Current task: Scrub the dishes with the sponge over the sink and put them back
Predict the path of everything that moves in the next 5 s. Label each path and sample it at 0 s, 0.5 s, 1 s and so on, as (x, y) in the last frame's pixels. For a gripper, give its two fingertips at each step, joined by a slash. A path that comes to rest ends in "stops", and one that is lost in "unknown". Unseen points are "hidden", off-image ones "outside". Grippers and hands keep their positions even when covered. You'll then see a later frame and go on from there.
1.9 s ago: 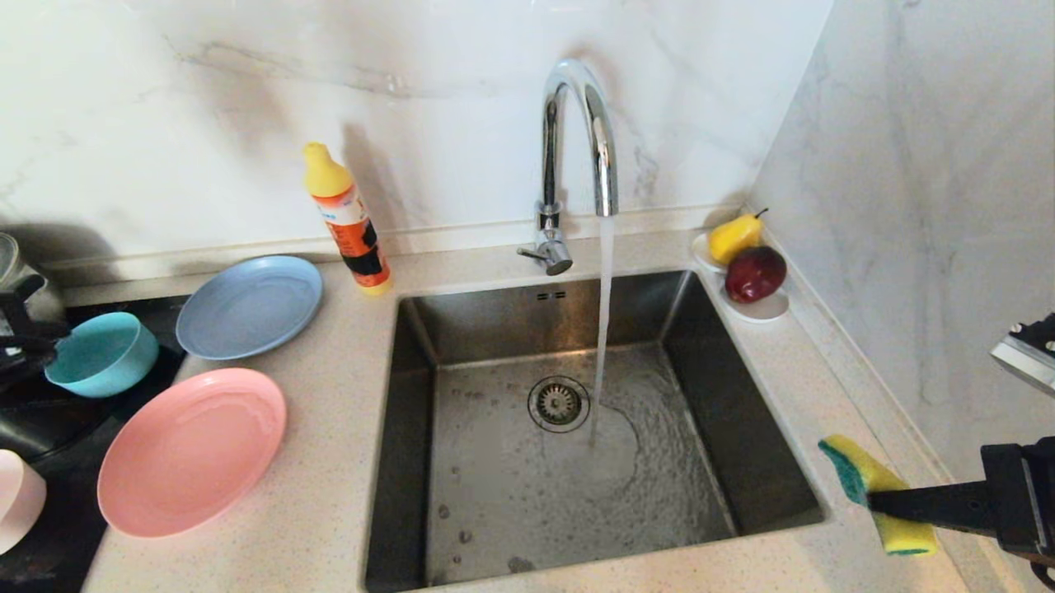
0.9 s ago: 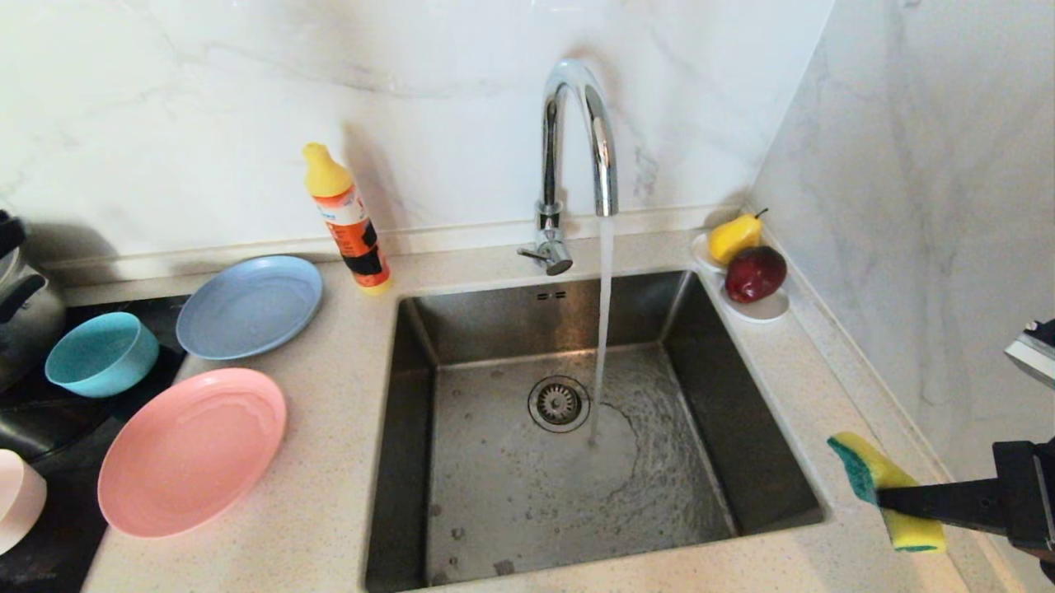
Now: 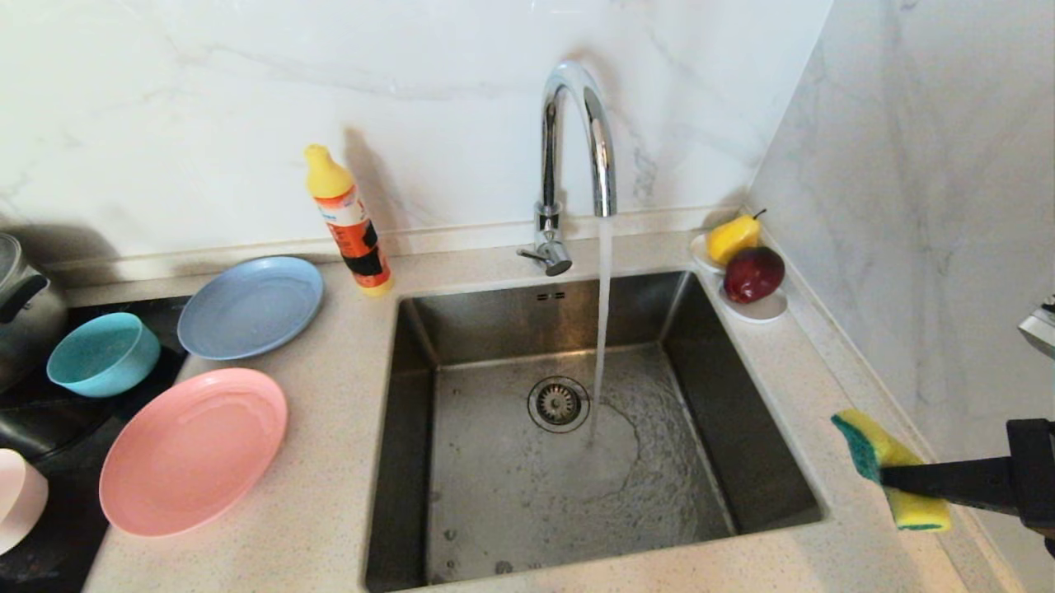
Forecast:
yellow and green sponge: (890, 471) (911, 464) (934, 482) (932, 504) (901, 524) (877, 530) (863, 517) (855, 506) (851, 495) (848, 485) (847, 484)
robot's right gripper: (888, 474)/(889, 474) (905, 465)/(907, 465) (950, 496)/(951, 495) (930, 507)/(932, 506) (894, 526)/(896, 526) (879, 537)/(880, 537) (858, 524)/(860, 523) (852, 516)/(854, 516) (845, 501)/(846, 501) stops

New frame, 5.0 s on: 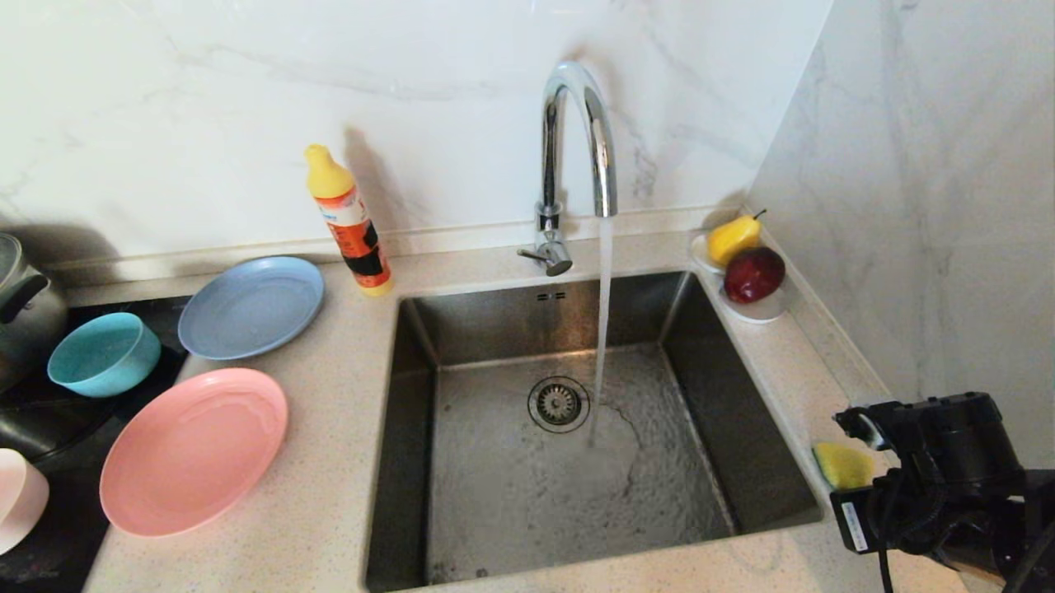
robot's right gripper: (849, 497)/(850, 497) (845, 495)/(854, 493) (821, 497)/(880, 489) (821, 465)/(895, 456) (911, 426)/(913, 425) outside outside outside stops

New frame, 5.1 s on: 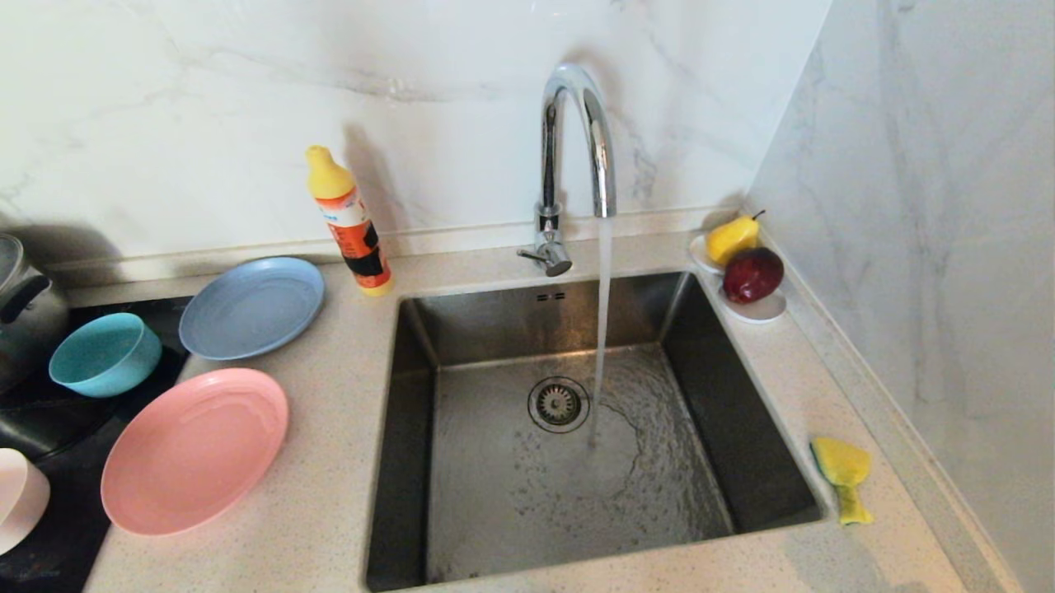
robot's left gripper: outside (276, 243)/(276, 243) (455, 252)/(456, 251) (511, 293)/(511, 293) (522, 305)/(523, 305) (525, 277)/(526, 277) (528, 253)/(529, 253) (529, 255)/(529, 255) (525, 243)/(525, 243) (514, 236)/(514, 235) (474, 225)/(475, 224)

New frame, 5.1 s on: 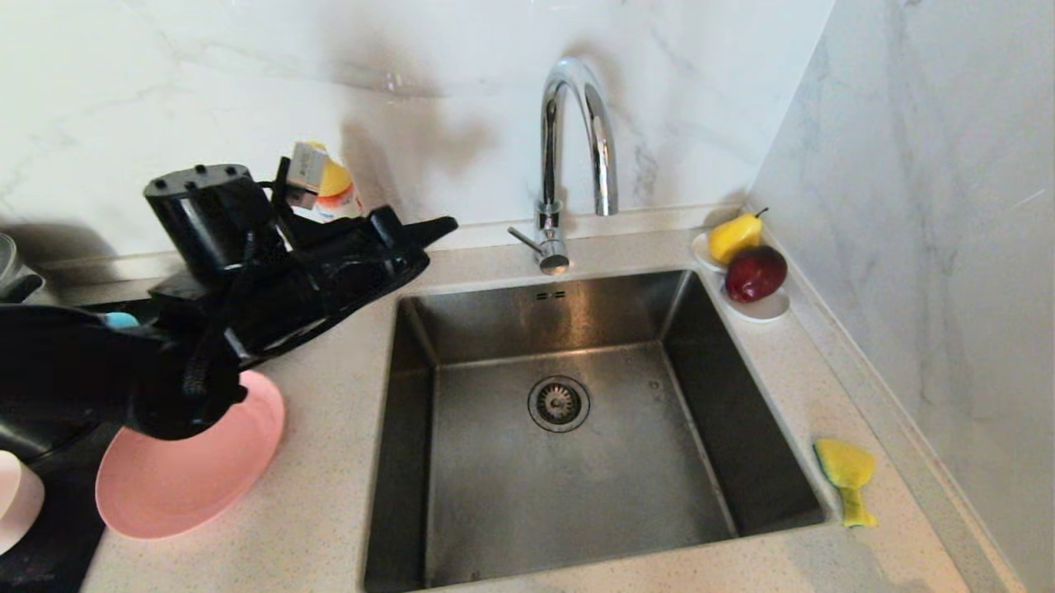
blue plate: (249, 306) (249, 306) (249, 306) (249, 306) (249, 306) (249, 306) (249, 306) (249, 306) (253, 305) (258, 303) (272, 301)
robot's left gripper: (447, 223)/(447, 222) (187, 150)/(188, 149) outside (14, 205)/(16, 205) (128, 323)/(145, 315) (131, 366)/(186, 329) (147, 374)/(209, 326) (161, 364)/(221, 313) (185, 351)/(241, 301) (205, 349)/(259, 300) (217, 345)/(244, 321)

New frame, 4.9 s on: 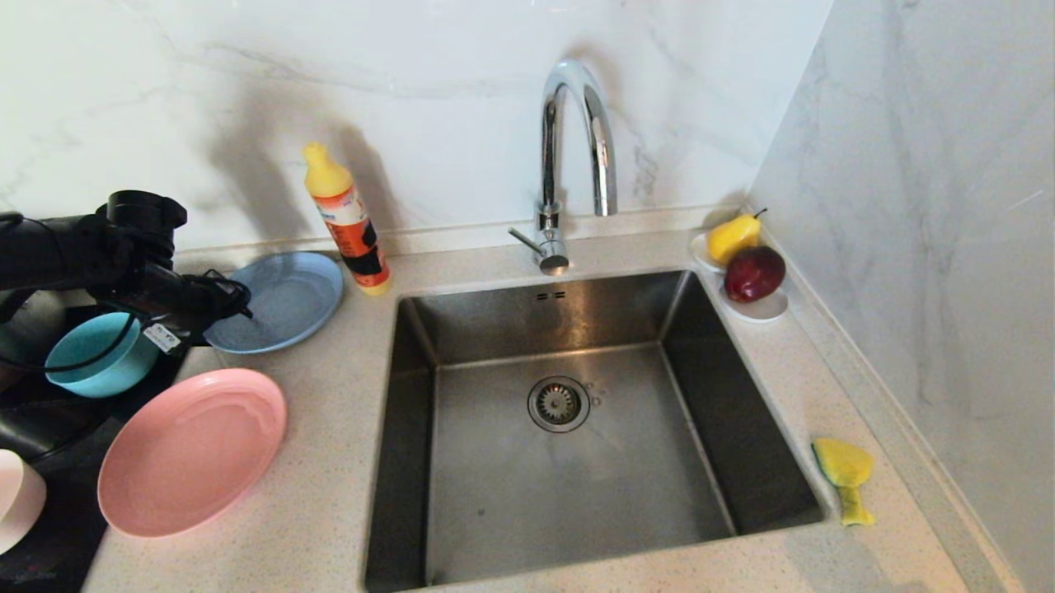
blue plate: (270, 301) (278, 300) (269, 295) (238, 281) (198, 339) (171, 393) (156, 406) (143, 418) (158, 431) (171, 436) (182, 423)
robot's left gripper: (217, 343)/(247, 317) (212, 342)/(217, 338) (191, 316)/(192, 315) (146, 294)/(147, 293) (95, 354)/(96, 354) (59, 419)/(60, 418) (38, 423)/(39, 422) (14, 462)/(15, 461) (40, 475)/(42, 474) (69, 464)/(70, 463) (81, 451)/(82, 451)

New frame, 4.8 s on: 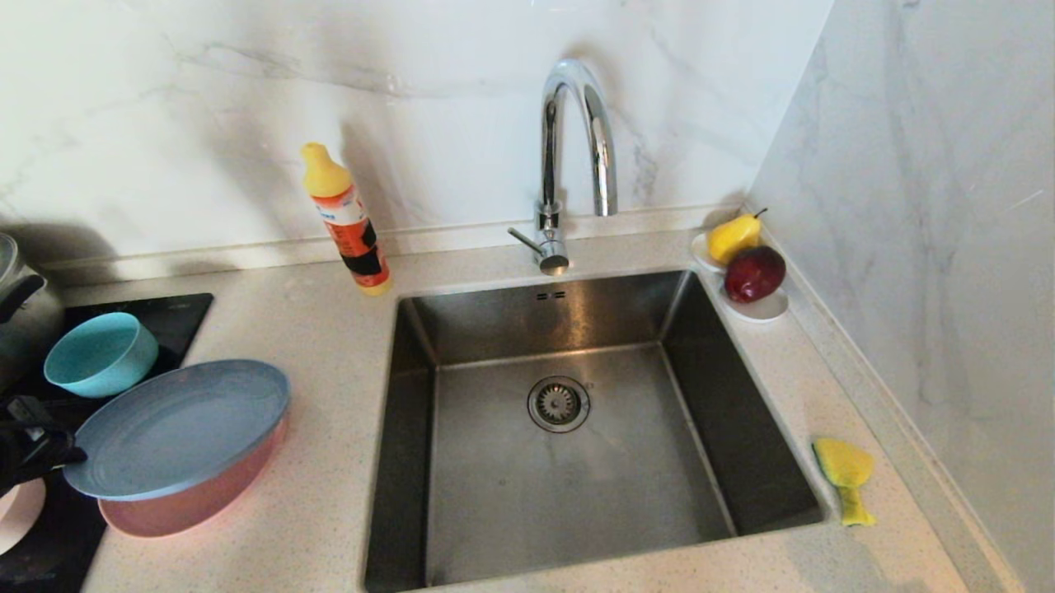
blue plate: (176, 430) (190, 413) (191, 413) (179, 425) (182, 442) (184, 446) stops
robot's left gripper: (74, 461)/(75, 460) (97, 450)/(98, 449) (93, 448)/(94, 447) (76, 462)/(77, 461) (82, 481)/(83, 480) (66, 498)/(98, 471) (34, 465)/(79, 426) (2, 375)/(4, 374) outside/(18, 422) outside/(65, 450) outside/(91, 465)

